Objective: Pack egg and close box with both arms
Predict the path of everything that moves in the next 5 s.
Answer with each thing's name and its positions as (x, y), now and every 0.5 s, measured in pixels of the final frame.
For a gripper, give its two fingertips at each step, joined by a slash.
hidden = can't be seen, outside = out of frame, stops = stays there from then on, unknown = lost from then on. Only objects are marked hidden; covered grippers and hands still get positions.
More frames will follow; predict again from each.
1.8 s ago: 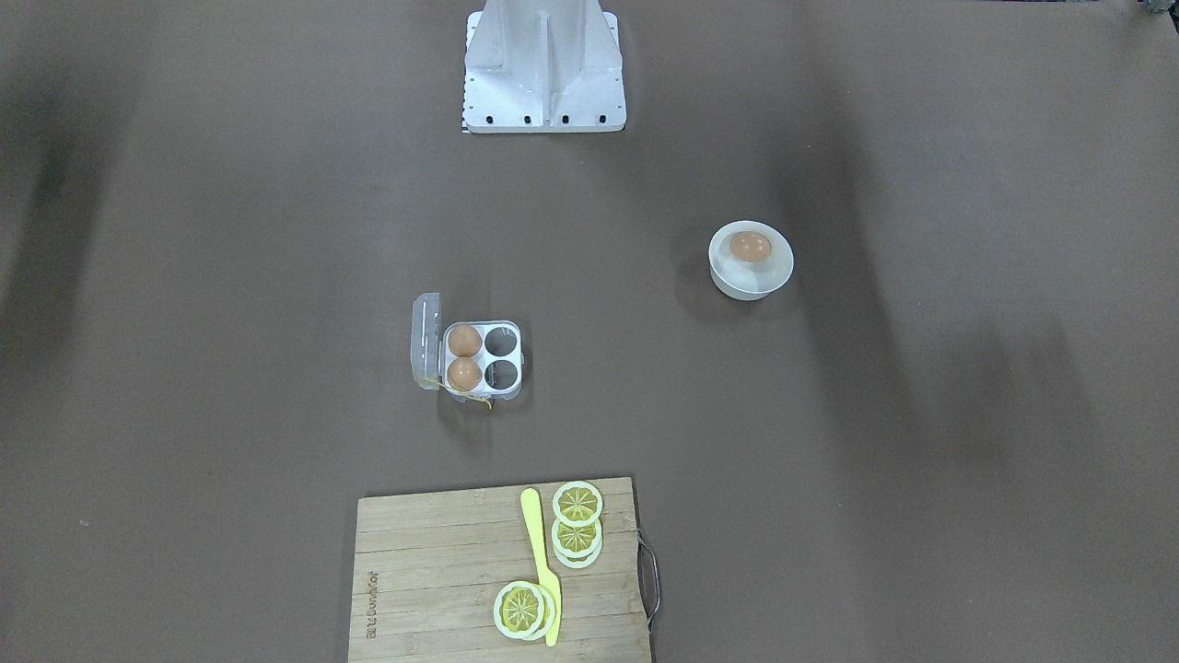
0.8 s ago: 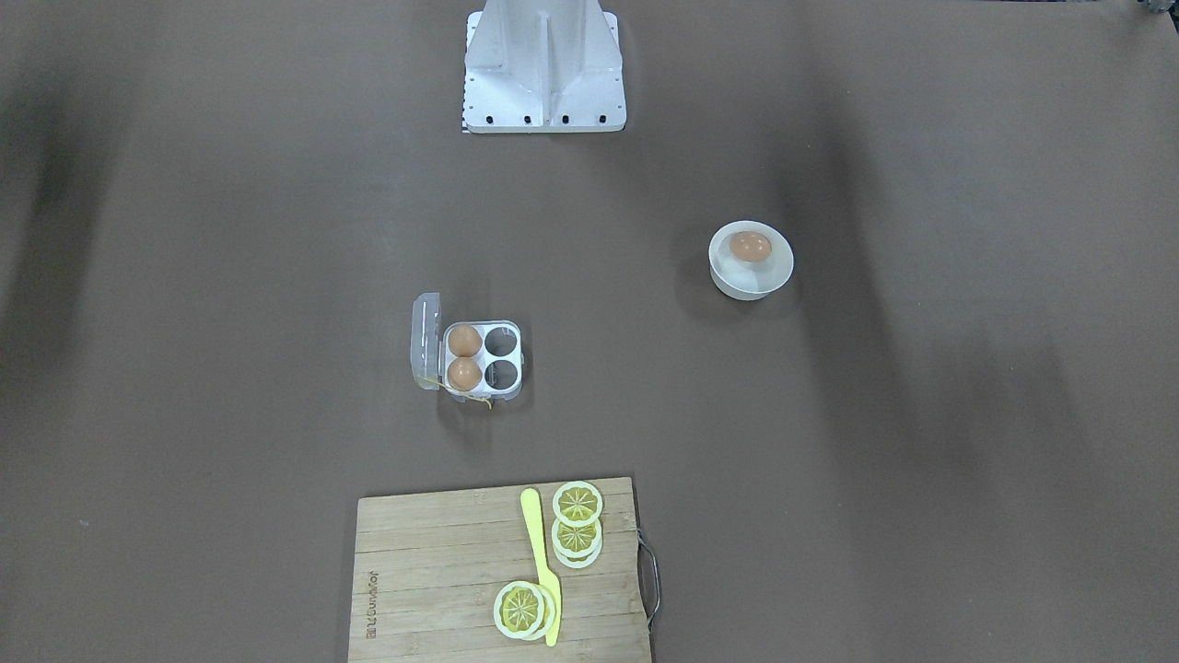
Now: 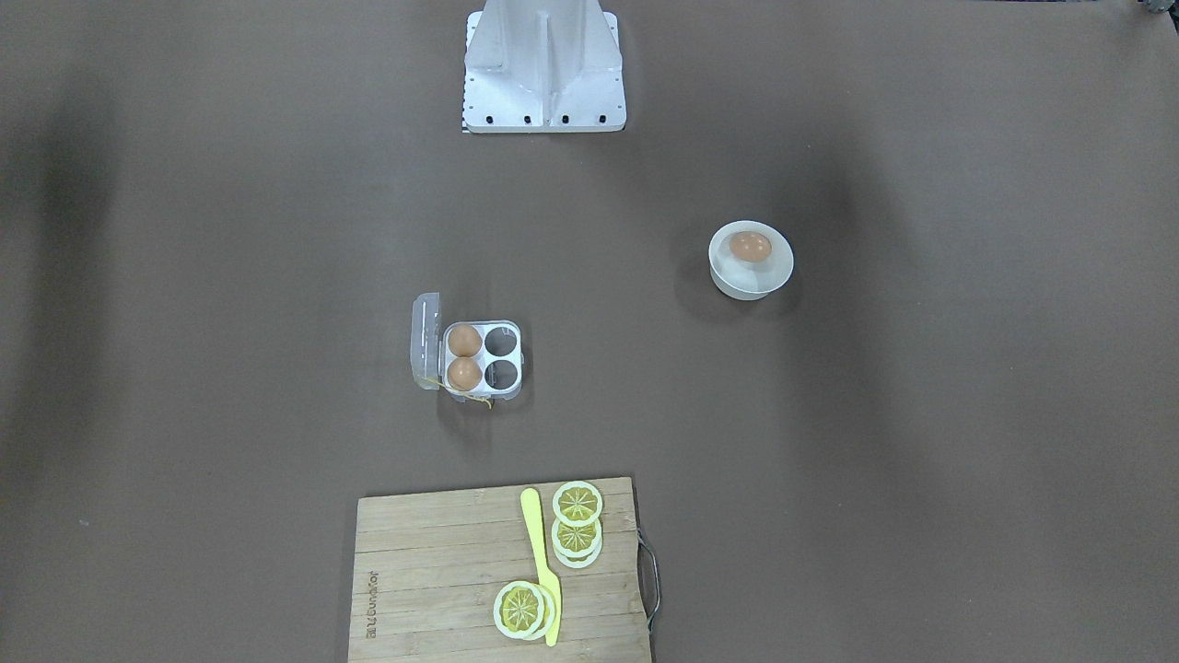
robot's left gripper: outside outside (1130, 316)/(1055, 264) (938, 310)/(893, 252) (838, 302)/(808, 248) (786, 283)/(766, 231) (770, 281)/(753, 234) (763, 281)/(748, 237) (750, 276)/(735, 232) (730, 272)/(716, 229) (733, 271)/(719, 230)
robot's right gripper: outside outside outside (36, 279)/outside stops

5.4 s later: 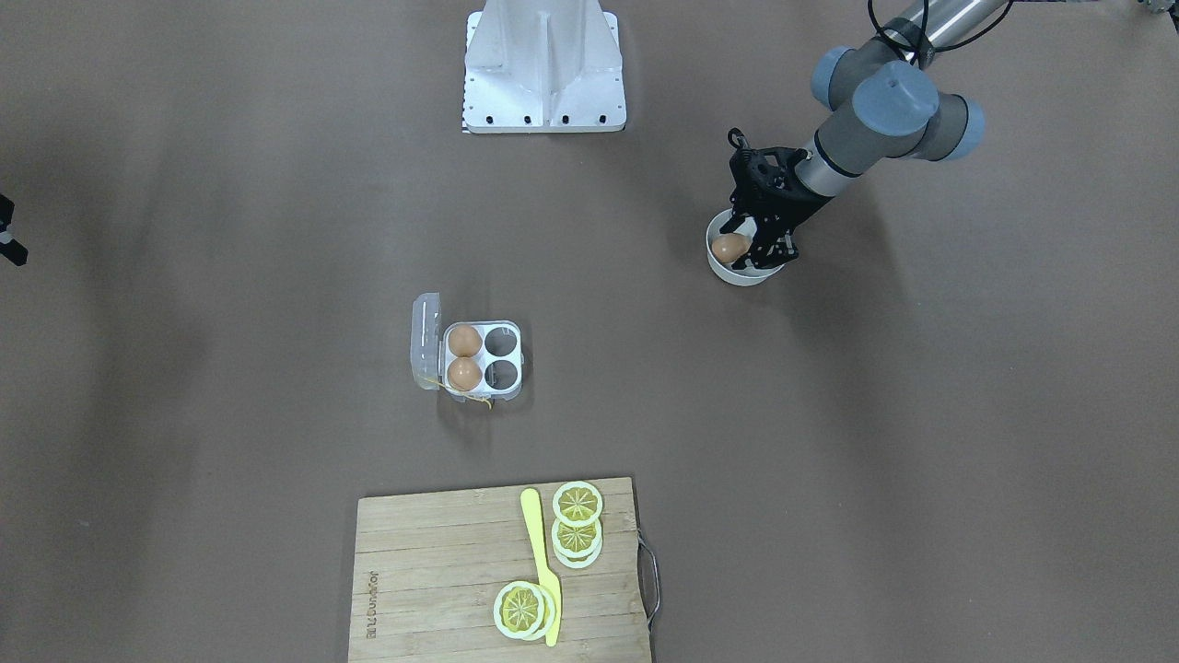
brown egg: (730, 247) (730, 247) (706, 261) (679, 276) (649, 290) (615, 302) (577, 291) (541, 296) (512, 308) (503, 317) (494, 326)
robot's left gripper: (735, 269)/(722, 232) (731, 264)/(722, 239) (751, 283)/(739, 257) (713, 290)/(698, 262) (653, 311)/(636, 281) (626, 320)/(608, 292) (585, 304)/(567, 275) (542, 313)/(525, 282) (517, 328)/(500, 301) (508, 335)/(491, 309) (501, 346)/(483, 321)

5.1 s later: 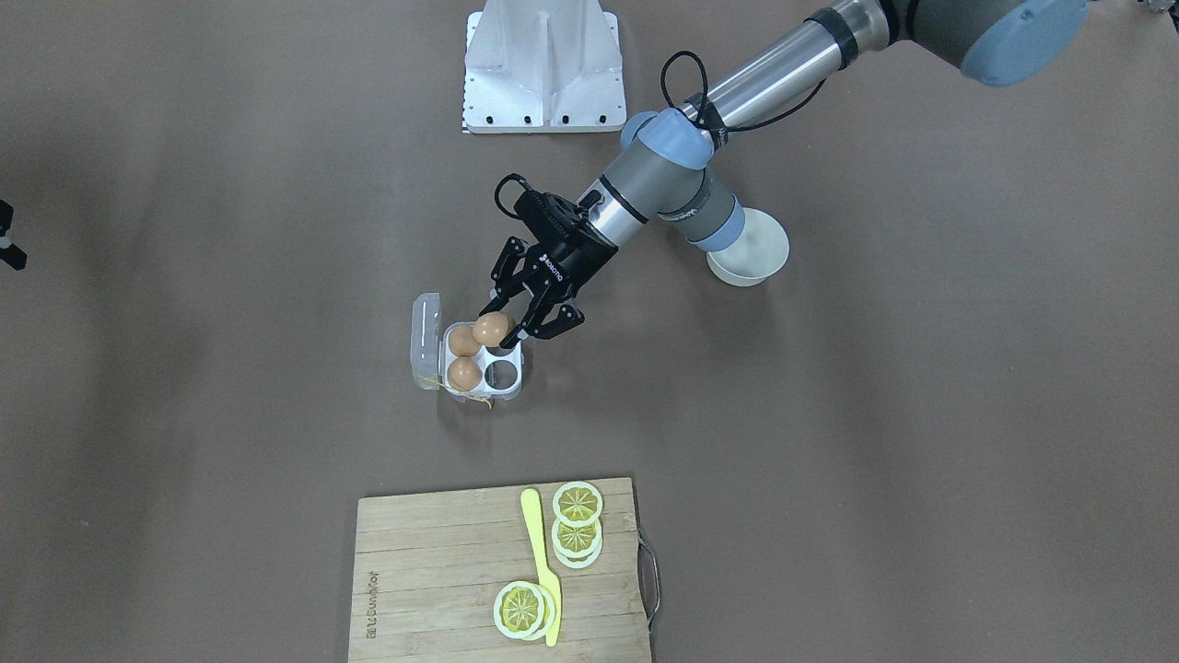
robot's left gripper: (500, 347)/(482, 322) (496, 343)/(479, 318) (503, 346)/(475, 306) (502, 344)/(471, 299) (509, 354)/(476, 312) (565, 362)/(508, 311) (754, 337)/(684, 292) (985, 347)/(914, 301) (1128, 344)/(1054, 298) (1142, 332)/(1070, 287) outside/(1128, 277)
robot's right gripper: (37, 282)/outside (37, 282)/outside (38, 282)/outside (38, 281)/outside (38, 284)/outside (64, 285)/outside (168, 300)/(96, 317) (287, 309)/(276, 310) (404, 320)/(404, 320) (488, 325)/(488, 325) (491, 327)/(491, 327)

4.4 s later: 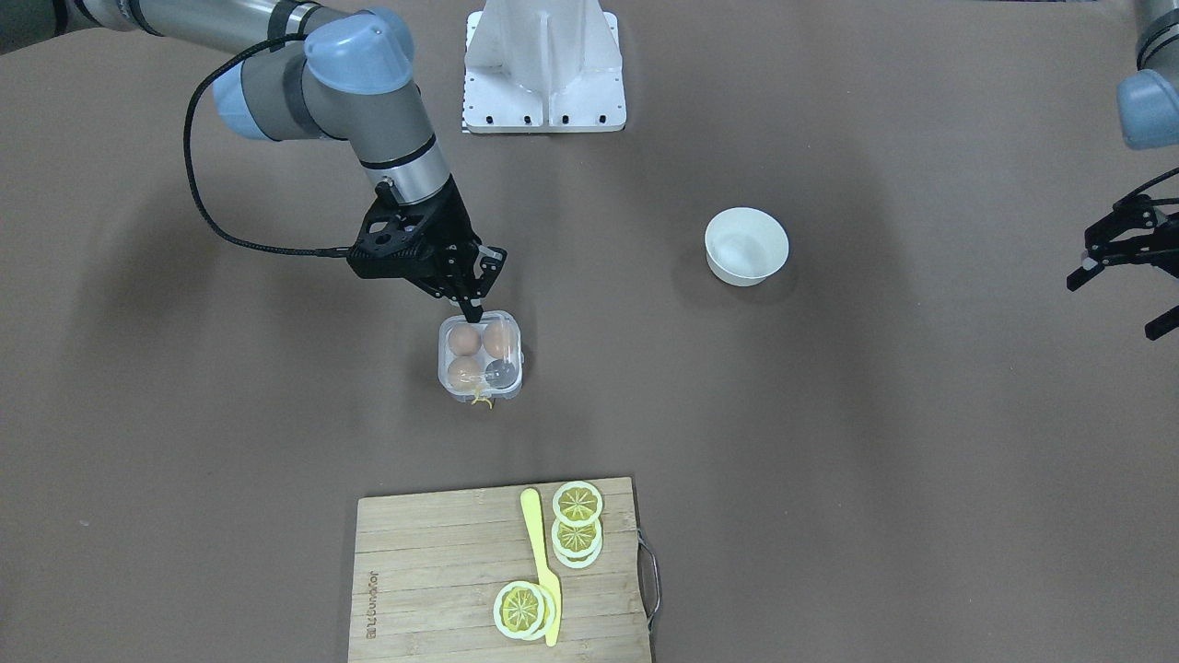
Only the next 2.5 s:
robot's left gripper: (1142, 333)/(1070, 288) outside/(1114, 280) outside outside outside outside
robot's right gripper: (480, 327)/(480, 327) (495, 325)/(495, 325) (454, 345)/(428, 345) (348, 361)/(273, 371) (94, 359)/(13, 376) outside

